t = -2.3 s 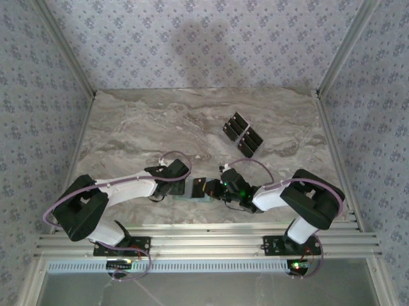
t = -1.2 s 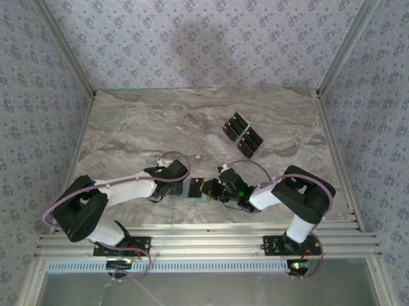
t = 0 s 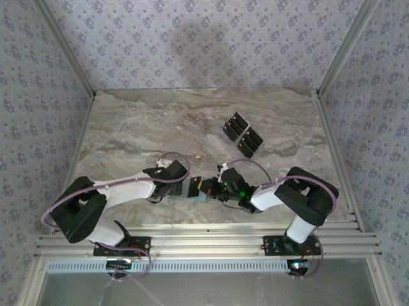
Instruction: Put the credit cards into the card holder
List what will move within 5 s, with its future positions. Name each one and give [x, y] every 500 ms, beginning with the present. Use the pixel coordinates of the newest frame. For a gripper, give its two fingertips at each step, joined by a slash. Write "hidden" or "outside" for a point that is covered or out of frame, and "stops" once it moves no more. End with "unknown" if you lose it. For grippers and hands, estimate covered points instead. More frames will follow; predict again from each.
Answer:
robot's right gripper: [199, 186]/[199, 186] [199, 186]/[199, 186] [203, 188]/[203, 188] [203, 187]/[203, 187] [204, 186]/[204, 186] [202, 185]/[202, 185] [201, 186]/[202, 186] [202, 187]/[202, 187] [200, 187]/[200, 187] [201, 185]/[201, 186] [208, 182]/[208, 182]

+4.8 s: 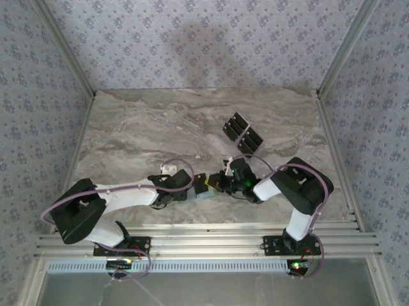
robot's right gripper: [206, 182]/[207, 182] [209, 184]/[209, 184] [210, 190]/[210, 191] [211, 187]/[211, 187] [210, 183]/[211, 183] [206, 180]/[207, 180] [204, 181]/[204, 181] [203, 182]/[203, 182] [200, 181]/[200, 181] [201, 184]/[202, 184] [201, 185]/[201, 185]

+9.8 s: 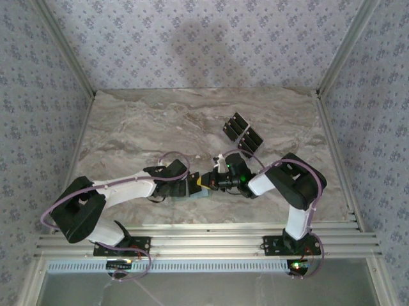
robot's left gripper: [156, 189]/[178, 188] [156, 189]/[178, 188] [156, 189]/[178, 188] [156, 189]/[178, 189] [156, 189]/[178, 188] [156, 189]/[178, 188] [156, 189]/[178, 188] [156, 189]/[178, 188] [148, 188]/[171, 186] [141, 192]/[164, 189] [140, 193]/[163, 189]

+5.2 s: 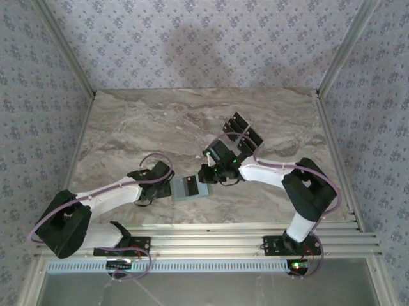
black credit card: [190, 186] [190, 186] [187, 187] stops
robot's right gripper: [200, 179]/[201, 179] [199, 186]/[200, 186] [195, 186]/[196, 186] [189, 186]/[190, 185] [197, 187]/[197, 187] [206, 186]/[206, 186] [193, 179]/[193, 179] [192, 185]/[193, 185] [190, 185]/[191, 185] [189, 185]/[189, 185] [189, 182]/[193, 181]

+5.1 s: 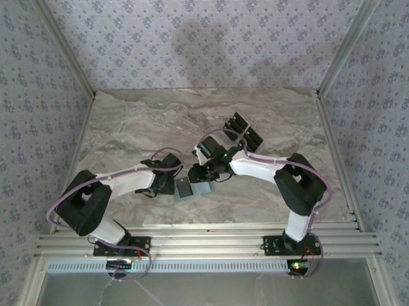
robot's left gripper: [144, 188]/[166, 189] [144, 178]/[167, 177] [148, 179]/[171, 174] [152, 185]/[174, 181] [153, 187]/[175, 183] [153, 184]/[175, 181] [159, 185]/[181, 184] [166, 188]/[188, 189] stops
robot's right gripper: [191, 180]/[196, 179] [203, 174]/[212, 172] [201, 178]/[209, 176] [196, 177]/[204, 174] [196, 180]/[204, 178] [193, 183]/[201, 181] [192, 184]/[200, 182] [192, 184]/[200, 183] [192, 184]/[200, 183] [192, 182]/[200, 181] [197, 181]/[205, 181]

